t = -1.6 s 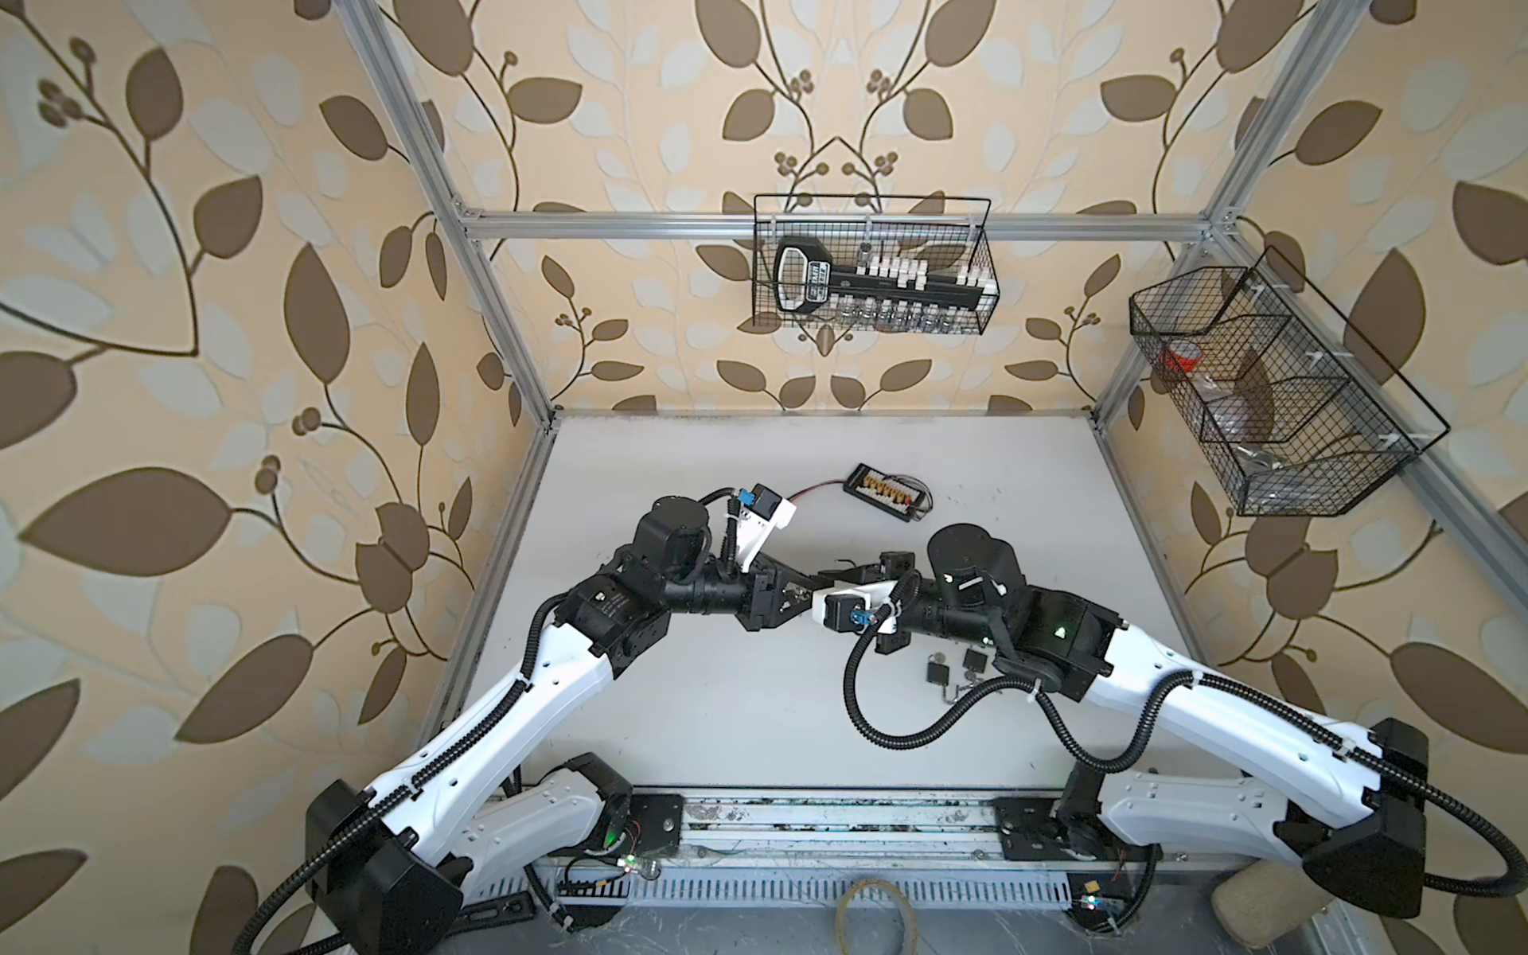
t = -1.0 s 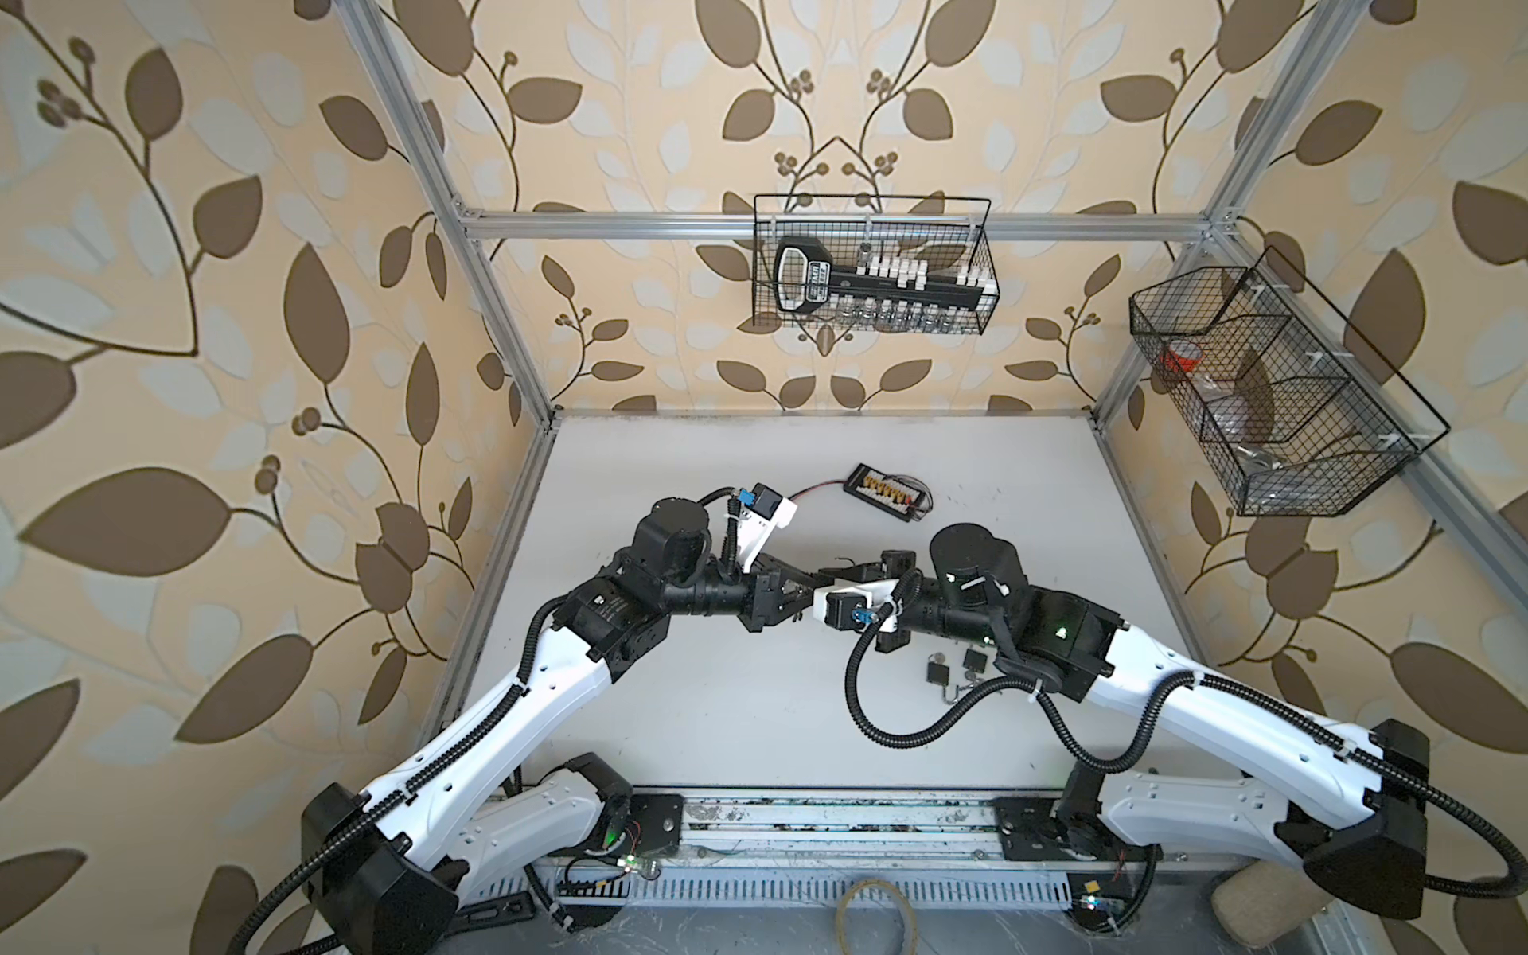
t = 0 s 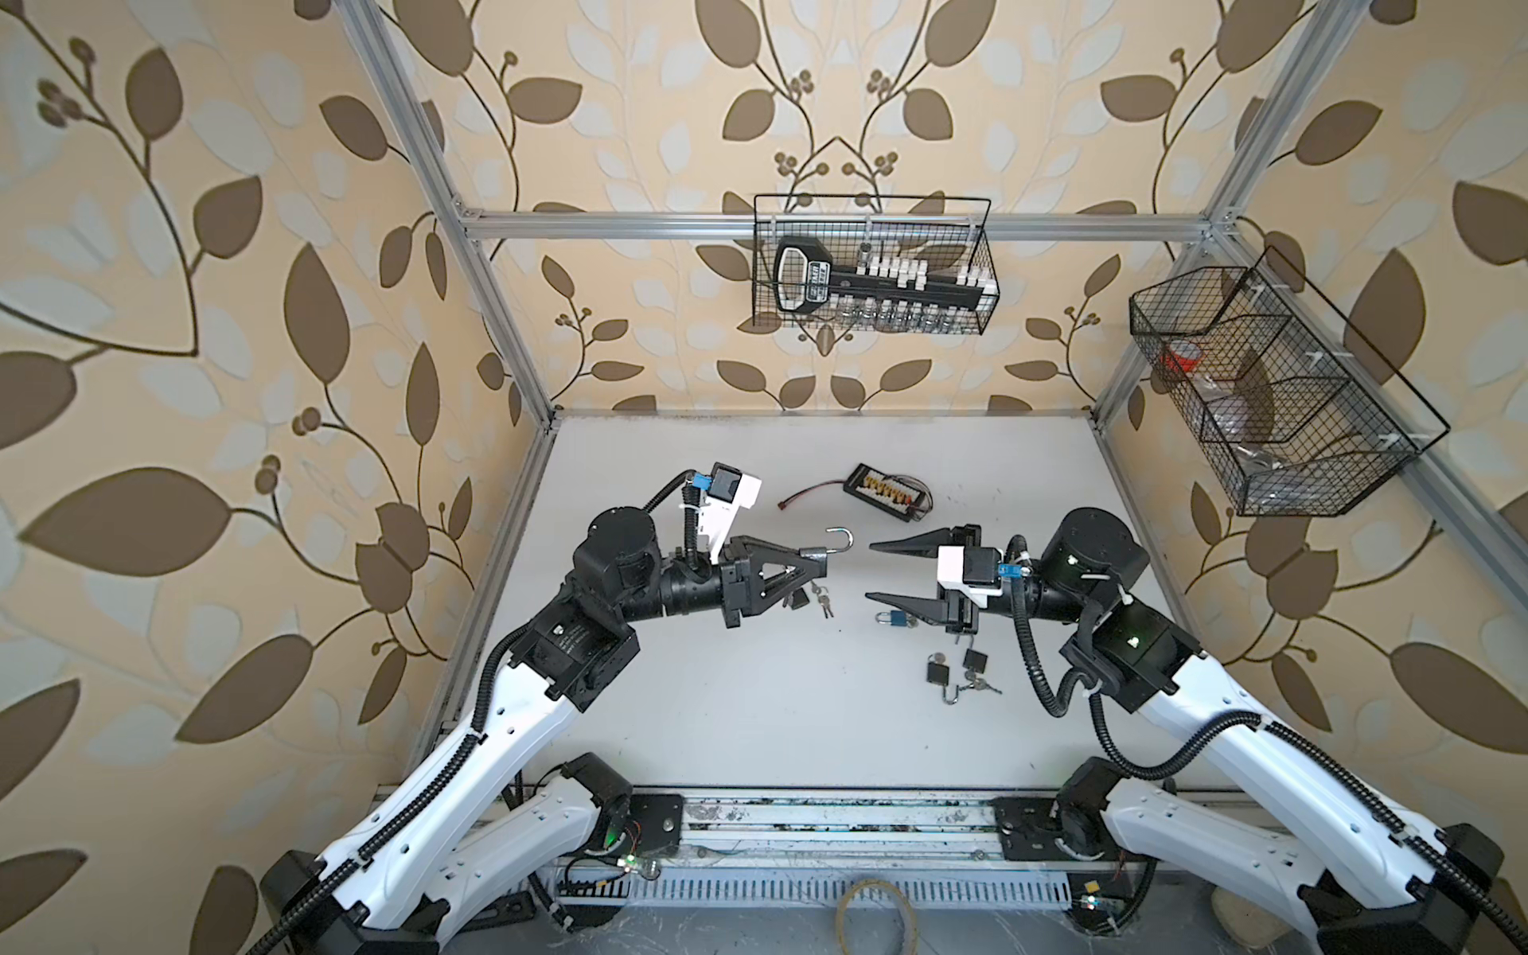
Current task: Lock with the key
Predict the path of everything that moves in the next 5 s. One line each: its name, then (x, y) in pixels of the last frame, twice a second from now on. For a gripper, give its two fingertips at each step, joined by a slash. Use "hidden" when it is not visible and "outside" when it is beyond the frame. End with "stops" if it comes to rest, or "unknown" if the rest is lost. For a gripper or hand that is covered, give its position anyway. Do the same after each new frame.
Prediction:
robot's right gripper: (867, 592)/(871, 548) (851, 602)/(852, 558) (849, 586)/(850, 558) (849, 574)/(849, 570) (847, 579)/(847, 577) (845, 584)/(845, 582) (853, 571)/(853, 569) (853, 570)/(853, 569) (845, 571)/(844, 569) (881, 575)/(874, 535) (868, 575)/(859, 542)

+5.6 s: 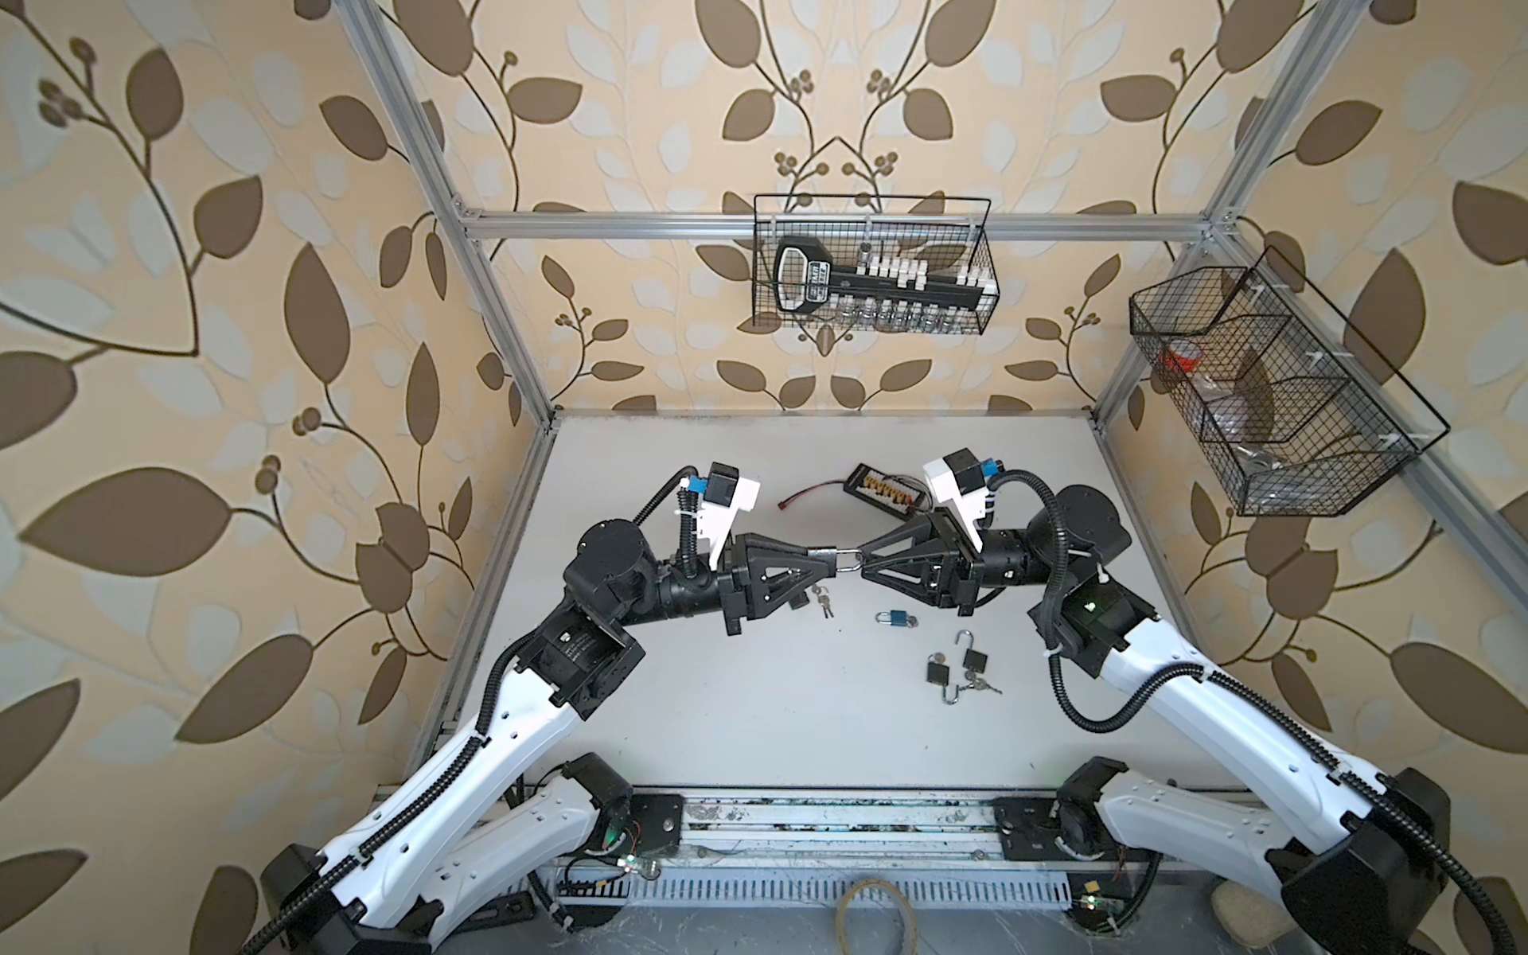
black padlock: (831, 561) (831, 561) (831, 561) (833, 557) (833, 552) (842, 557) (850, 575) (854, 579) (852, 584) (850, 591) (850, 598)
robot's left gripper: (824, 561)/(826, 567) (824, 562)/(826, 568) (826, 565)/(828, 571) (832, 555)/(834, 561) (836, 550)/(839, 556) (840, 555)/(843, 562) (841, 580)/(844, 587) (854, 581)/(856, 588) (860, 588)/(862, 595) (853, 598)/(856, 604) (852, 603)/(856, 609)

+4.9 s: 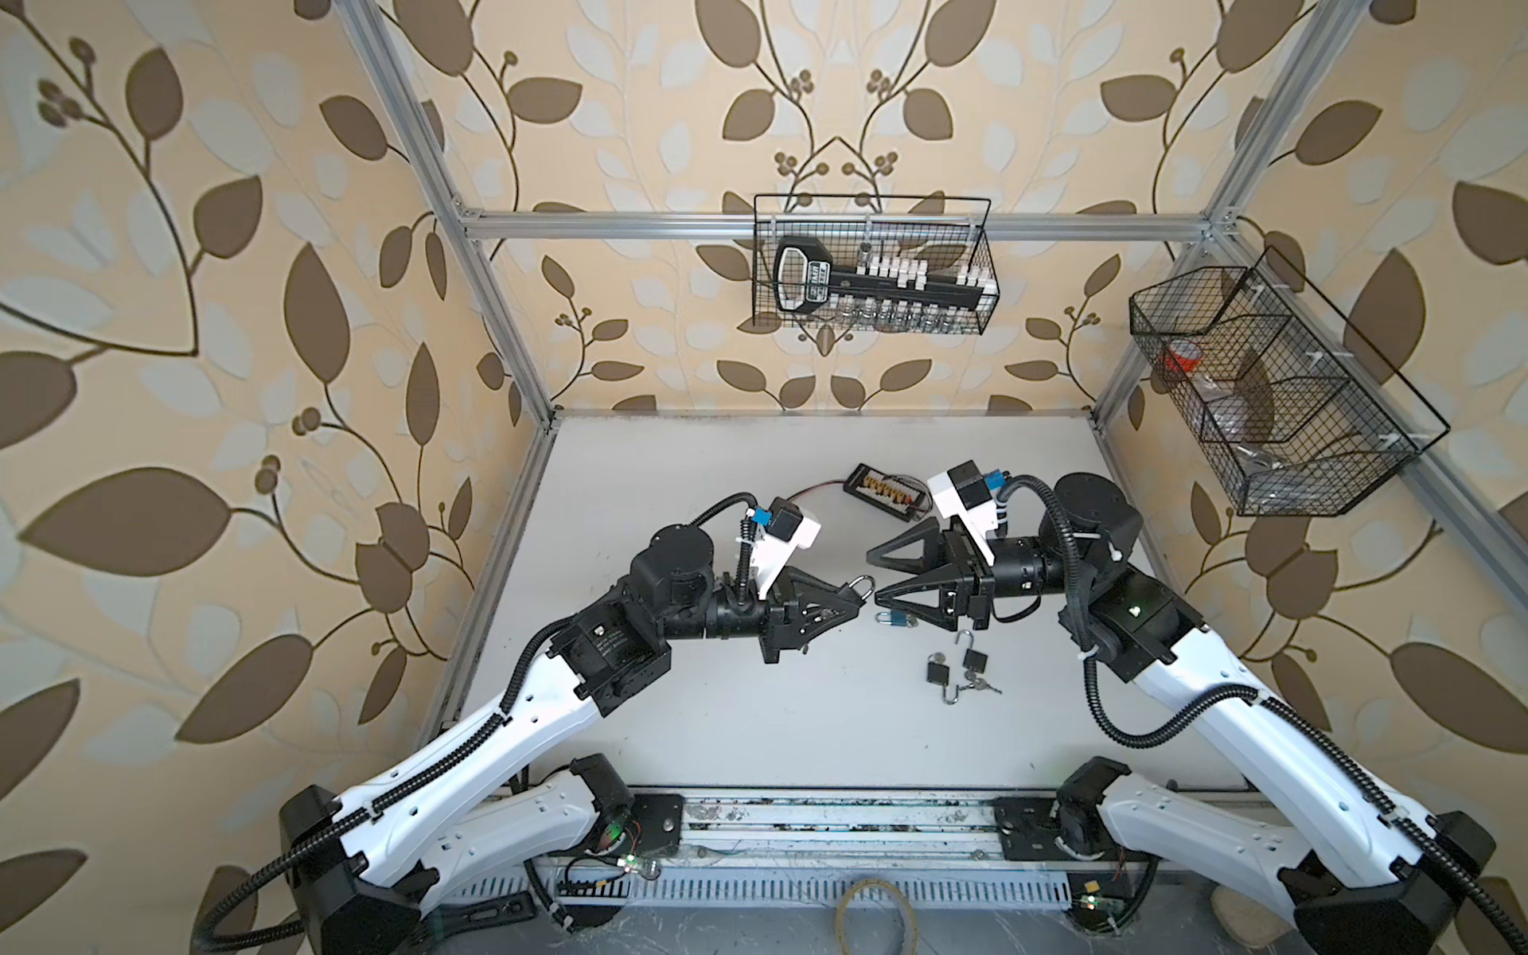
black padlock: (850, 597) (850, 602) (855, 606) (873, 593) (873, 588) (869, 592) (869, 594) (869, 594) (890, 559) (884, 560) (805, 611)
silver keys on ring: hidden hidden hidden (848, 606) (844, 603) (840, 611) (840, 616) (845, 616) (818, 619) (774, 624) (712, 598)
robot's left gripper: (853, 603)/(857, 609) (853, 606)/(856, 613) (856, 609)/(859, 616) (839, 590)/(852, 615) (827, 591)/(842, 619) (836, 590)/(849, 614) (841, 595)/(846, 605) (845, 602)/(846, 604) (831, 612)/(832, 614) (773, 615)/(775, 616) (702, 596)/(704, 595)
robot's right gripper: (876, 595)/(868, 559) (868, 598)/(862, 581) (862, 589)/(862, 588) (877, 580)/(877, 578) (886, 571)/(886, 569) (880, 575)/(880, 573) (880, 578)/(879, 577) (880, 576)/(880, 574) (910, 545)/(910, 544) (895, 545)/(895, 544) (800, 598)/(800, 596)

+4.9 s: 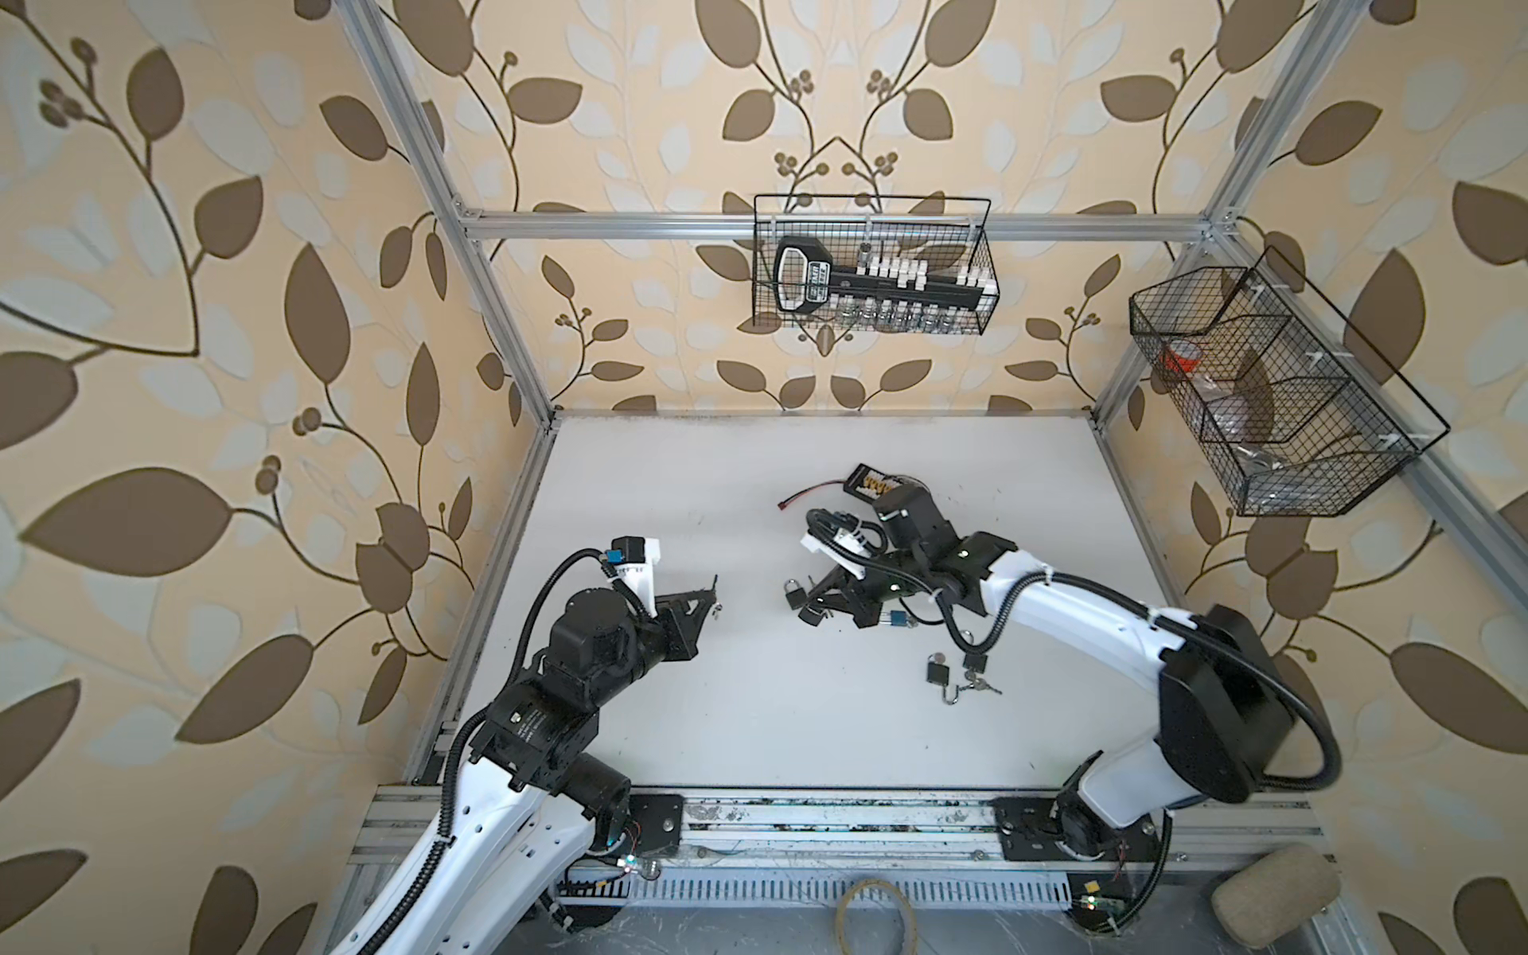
black padlock: (812, 611) (760, 609) (740, 618) (736, 615) (735, 614) hidden hidden hidden hidden hidden hidden
silver keys on ring: (716, 597) (684, 607) (676, 613) (678, 615) (690, 616) hidden hidden (766, 611) stops
robot's left gripper: (710, 597)/(712, 596) (674, 607)/(676, 607) (671, 614)/(673, 614) (672, 615)/(674, 614) (701, 611)/(702, 611) (759, 614)/(761, 613) (766, 606)/(768, 605) (767, 605)/(769, 604) (754, 592)/(782, 582) (743, 617)/(779, 610) (744, 624)/(780, 618)
robot's right gripper: (810, 600)/(811, 599) (750, 592)/(750, 591) (734, 614)/(734, 613) (728, 604)/(728, 595) (780, 545)/(790, 531) (876, 531)/(915, 521) (917, 541)/(966, 538) (927, 562)/(980, 561) (932, 615)/(981, 621) (925, 662)/(966, 670) (922, 659)/(961, 666)

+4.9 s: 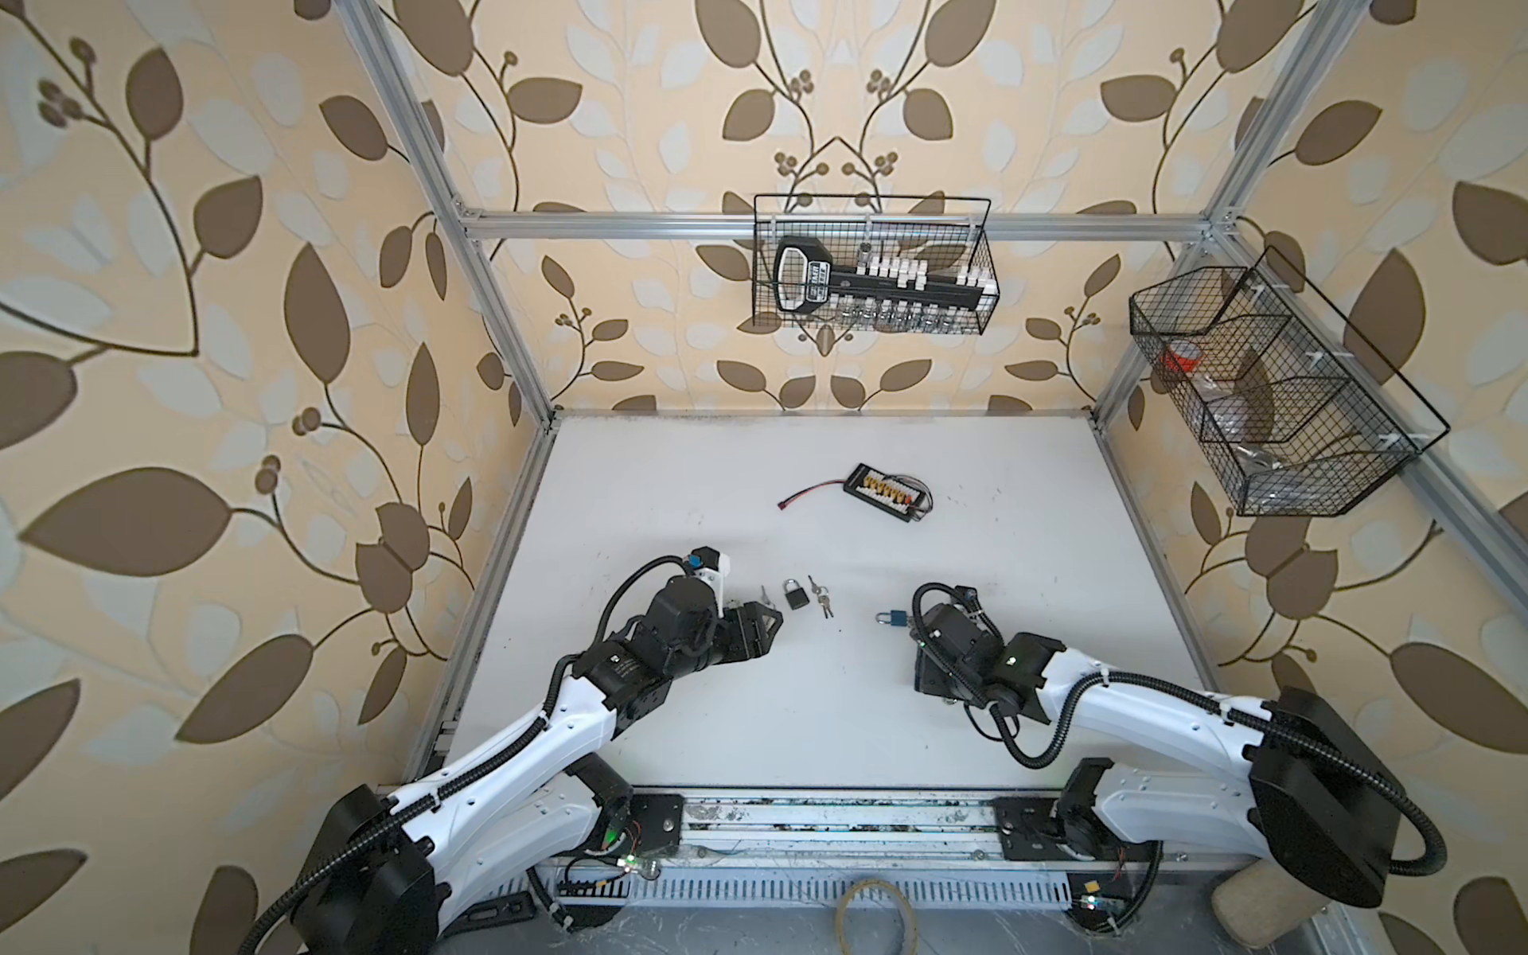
black padlock with key: (938, 676) (938, 676) (938, 676) (924, 679) (902, 683) hidden (848, 695) (848, 695) (848, 695) (855, 675) (863, 617)
robot's left gripper: (745, 624)/(780, 619) (743, 625)/(779, 620) (741, 627)/(777, 622) (737, 628)/(774, 622) (684, 627)/(725, 616) (682, 638)/(725, 628) (761, 654)/(798, 661) (794, 665)/(825, 676) (795, 659)/(827, 670) (786, 652)/(821, 663) (761, 623)/(804, 638)
robot's right gripper: (921, 666)/(960, 672) (919, 661)/(954, 663) (923, 667)/(954, 668) (927, 675)/(945, 674) (843, 690)/(856, 678) (829, 701)/(854, 670) (884, 693)/(913, 687) (874, 704)/(891, 704) (869, 706)/(879, 707) (872, 699)/(873, 699) (878, 637)/(879, 636)

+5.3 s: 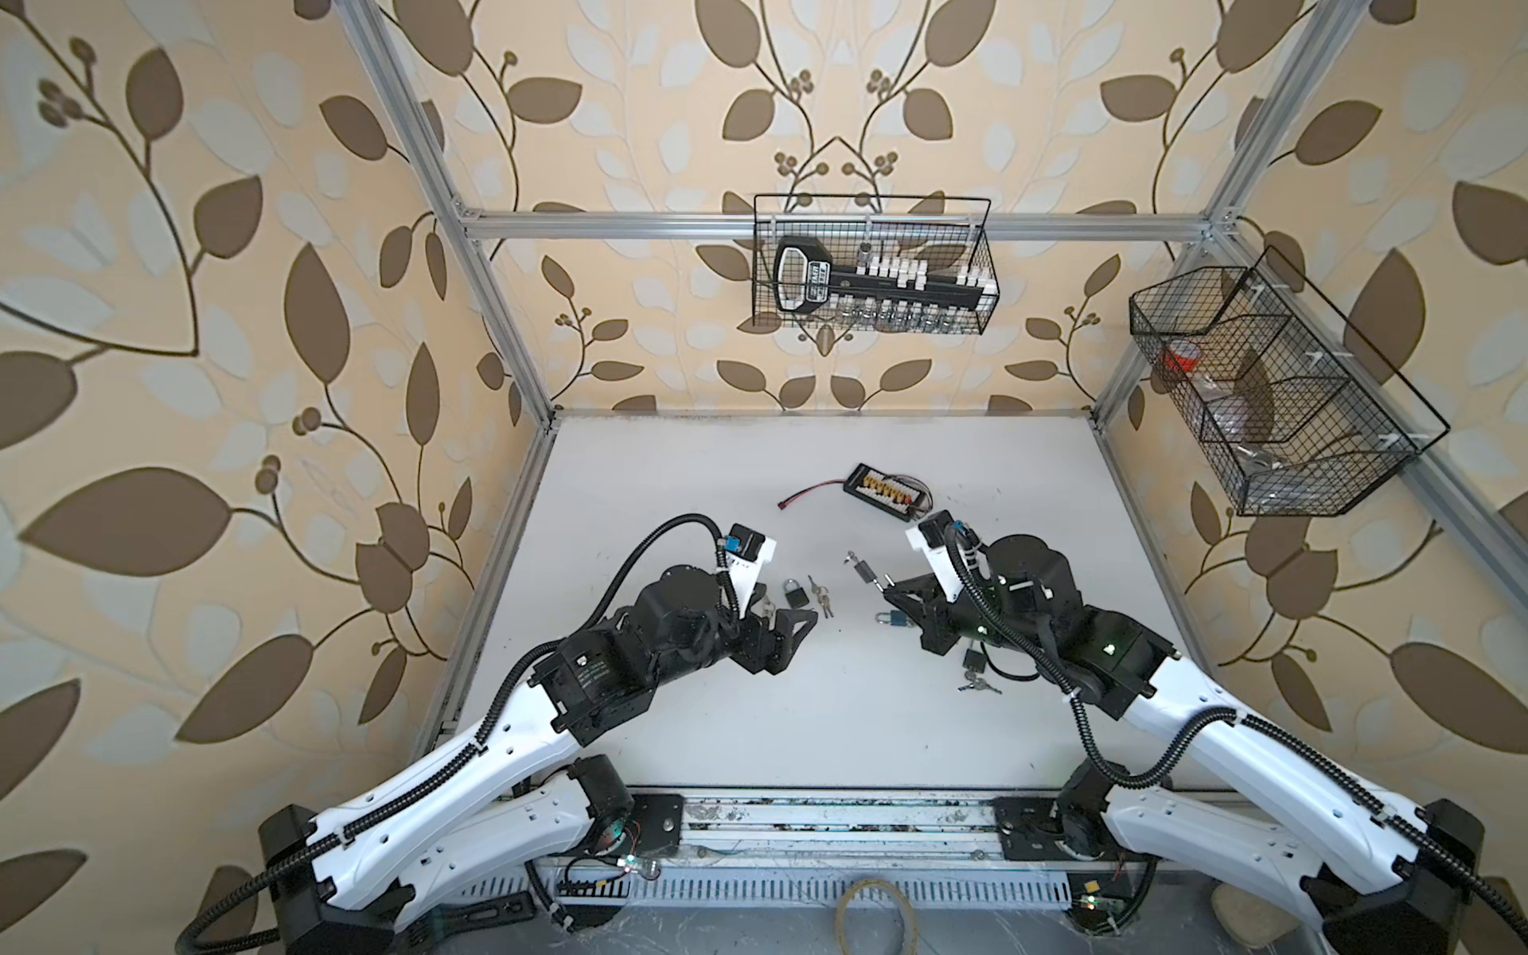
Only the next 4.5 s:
black padlock with key: (867, 573) (857, 630) (860, 638) (863, 643) (867, 631) stops
robot's left gripper: (768, 591)/(815, 619) (809, 575)/(849, 633) (849, 629)/(859, 663) (855, 643)/(859, 657) (859, 634)/(861, 642) (866, 625)/(868, 631) (870, 626)/(872, 633) (866, 624)/(868, 631) (864, 624)/(866, 631) (858, 608)/(860, 616)
robot's right gripper: (887, 593)/(888, 592) (874, 636)/(874, 635) (882, 644)/(882, 642) (888, 648)/(888, 647) (910, 633)/(912, 601) (893, 626)/(893, 610) (888, 633)/(886, 608) (893, 635)/(892, 627) (891, 634)/(891, 632) (884, 620)/(884, 618)

